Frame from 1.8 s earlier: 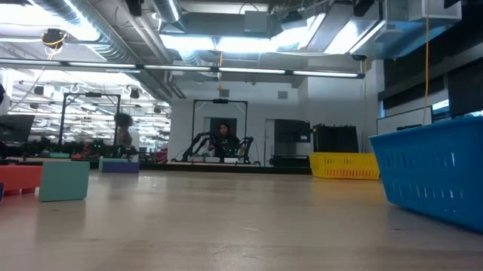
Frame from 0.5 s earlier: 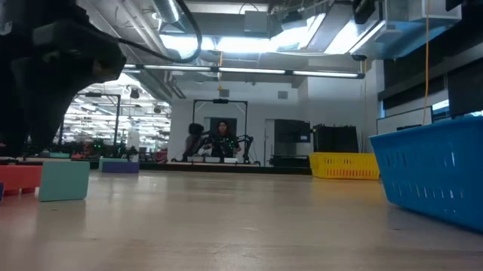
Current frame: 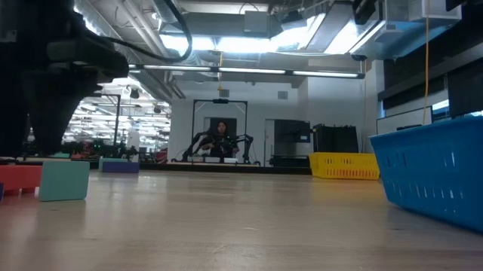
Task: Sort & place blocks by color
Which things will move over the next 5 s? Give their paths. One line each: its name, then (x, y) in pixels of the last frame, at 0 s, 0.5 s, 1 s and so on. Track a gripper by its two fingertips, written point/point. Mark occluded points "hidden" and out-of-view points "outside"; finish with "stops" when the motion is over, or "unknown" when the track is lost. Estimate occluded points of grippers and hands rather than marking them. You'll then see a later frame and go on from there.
red block: (18, 179) (18, 179) (18, 179) (17, 179) (15, 176) (13, 171) (116, 97) (226, 53) hidden hidden hidden
robot's left gripper: (15, 151)/(50, 153) (7, 166)/(44, 170) (13, 165)/(51, 168) (9, 181)/(48, 185) (18, 180)/(47, 184) (26, 169)/(43, 172) (134, 98)/(144, 98) (243, 26)/(247, 17) outside outside outside
robot's right gripper: outside outside outside outside outside outside outside outside outside outside outside/(260, 3)

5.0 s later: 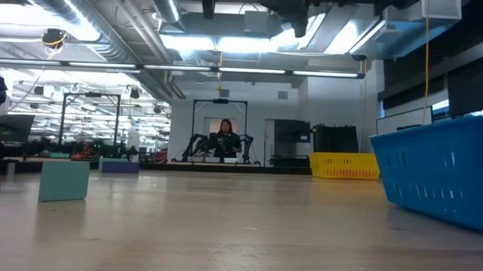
robot's right gripper: outside/(260, 3) outside/(249, 1) outside outside outside outside outside outside outside/(306, 1) outside (316, 35)/(321, 44)

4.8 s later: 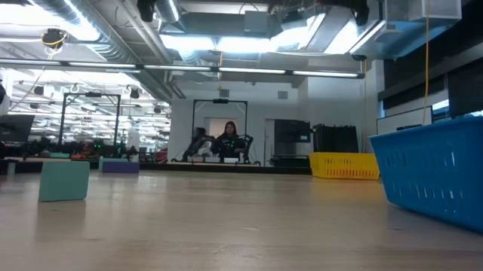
red block: hidden hidden (343, 144) (341, 158) (340, 160) (340, 167) stops
robot's left gripper: outside outside outside outside outside outside outside outside outside outside (163, 79)/(173, 72)
robot's right gripper: outside/(319, 2) (337, 106)/(345, 109) (341, 148)/(352, 149) (342, 165)/(353, 166) (338, 164)/(351, 166) (333, 158)/(345, 159) (340, 139)/(350, 140) (319, 55)/(323, 69) outside stops

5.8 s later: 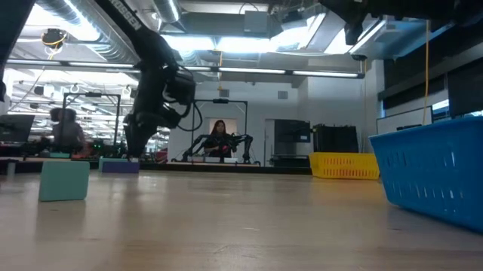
purple block: (121, 167) (121, 167) (121, 167) (149, 142) (218, 65) (257, 5) hidden hidden hidden hidden hidden
robot's left gripper: (132, 154)/(136, 156) (133, 164)/(135, 166) (134, 165)/(136, 166) (151, 149)/(152, 149) (228, 43)/(230, 40) outside outside outside outside outside outside
robot's right gripper: outside/(319, 2) outside/(319, 2) outside/(318, 3) outside/(318, 9) outside/(319, 5) outside outside outside outside outside outside/(288, 1)

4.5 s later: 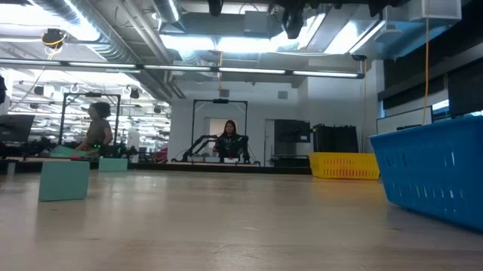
purple block: hidden hidden hidden hidden hidden (457, 93) (453, 108) hidden hidden hidden hidden
robot's right gripper: outside outside/(288, 1) (325, 0)/(323, 7) outside outside (473, 63)/(463, 76) (476, 129)/(464, 136) outside outside/(476, 192) outside outside

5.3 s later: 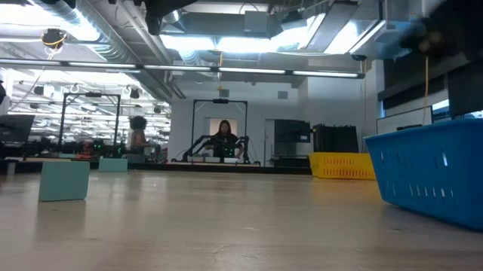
robot's left gripper: outside outside outside outside outside (116, 14)/outside outside outside outside outside outside
robot's right gripper: outside/(467, 66) outside outside outside outside outside outside stops

